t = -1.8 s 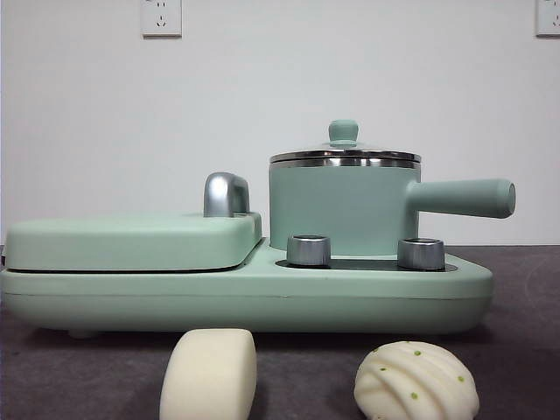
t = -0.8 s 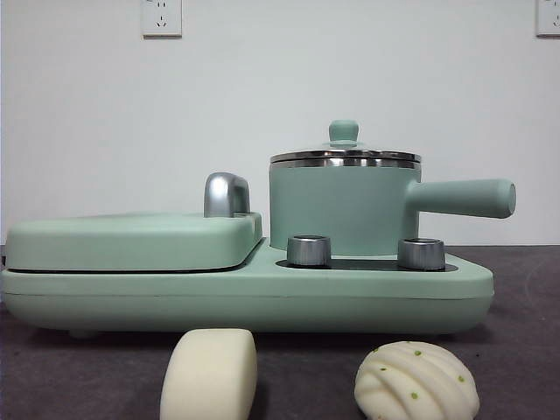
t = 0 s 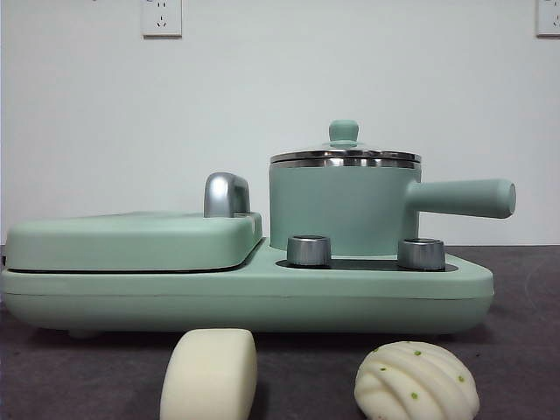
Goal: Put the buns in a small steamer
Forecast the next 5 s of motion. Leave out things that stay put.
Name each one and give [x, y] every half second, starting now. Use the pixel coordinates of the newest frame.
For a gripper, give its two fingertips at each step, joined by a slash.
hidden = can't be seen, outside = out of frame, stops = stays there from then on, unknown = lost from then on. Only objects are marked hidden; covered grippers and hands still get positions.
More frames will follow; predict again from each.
left gripper: outside [105, 11]/[140, 0] [120, 26]/[161, 0] [191, 56]/[242, 5] [240, 97]/[301, 44] [283, 112]/[346, 77] [313, 127]/[366, 106] [326, 139]/[361, 131] [318, 103]/[342, 97] [314, 98]/[353, 83] [327, 132]/[367, 121]

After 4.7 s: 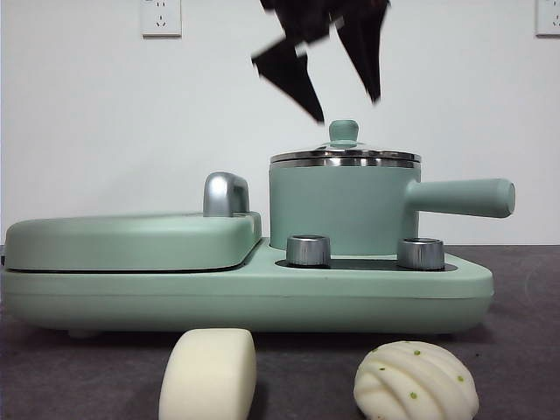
glass pot lid with green knob: [345, 146] [343, 145] [281, 102] [181, 91] [141, 92] [137, 92] [136, 93] [136, 93] [136, 93] [141, 92] [143, 92]
plain white rectangular bun: [209, 378] [209, 378] [209, 378] [209, 378] [209, 378] [256, 206] [286, 94] hidden hidden hidden hidden
left gripper: [322, 123]/[375, 102] [330, 139]/[359, 136] [267, 90]/[293, 86] [169, 79]/[195, 76] [130, 82]/[155, 79] [126, 82]/[151, 80] [126, 82]/[150, 80] [126, 82]/[150, 80] [126, 82]/[150, 80] [131, 82]/[156, 79] [133, 81]/[158, 79]
right gripper: outside outside outside [220, 105]/[339, 176] [144, 338]/[277, 350] [212, 206]/[289, 213] [287, 129]/[321, 138] [301, 176]/[343, 190] [278, 99]/[334, 122] [384, 12]/[441, 16] [421, 238]/[496, 218]

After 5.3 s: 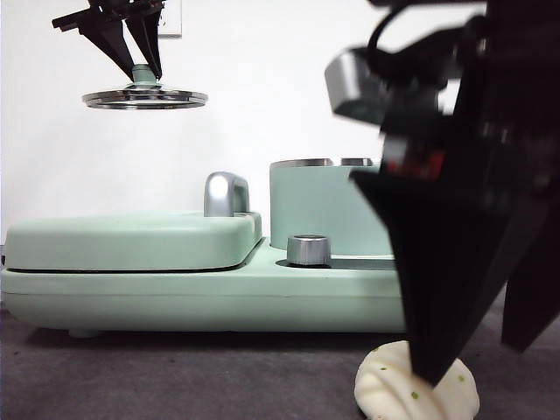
glass pot lid with green knob: [144, 92] [144, 92] [144, 92] [144, 92] [144, 92] [147, 92] [175, 89] [257, 83] [327, 97] [344, 126] [340, 143]
swirled bun with green specks: [417, 385] [414, 382] [380, 177] [367, 98] hidden hidden hidden hidden hidden hidden hidden
left gripper: [134, 81]/[159, 79] [134, 81]/[159, 79] [134, 81]/[159, 79] [134, 81]/[159, 79] [134, 81]/[159, 79] [137, 81]/[162, 78] [163, 77]/[188, 74] [241, 69]/[268, 64] [311, 83]/[340, 77] [329, 114]/[358, 109] [326, 135]/[356, 131]
right gripper: [433, 385]/[518, 352] [383, 410]/[456, 377] [356, 179]/[409, 171] [350, 120]/[386, 118] [346, 183]/[382, 183] [362, 131]/[414, 137] [424, 21]/[491, 39] outside outside outside outside

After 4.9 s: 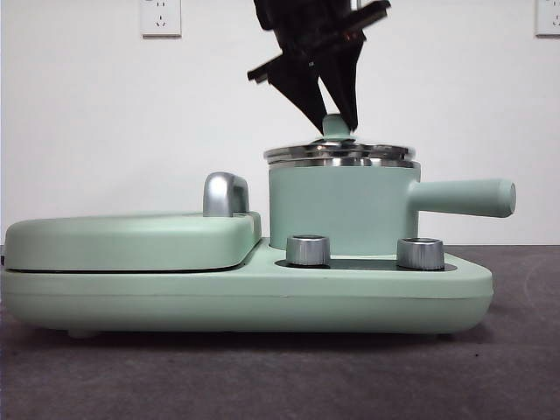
left gripper: [325, 134]/[354, 130] [329, 138]/[358, 135] [318, 136]/[369, 122] outside outside outside outside outside outside outside outside

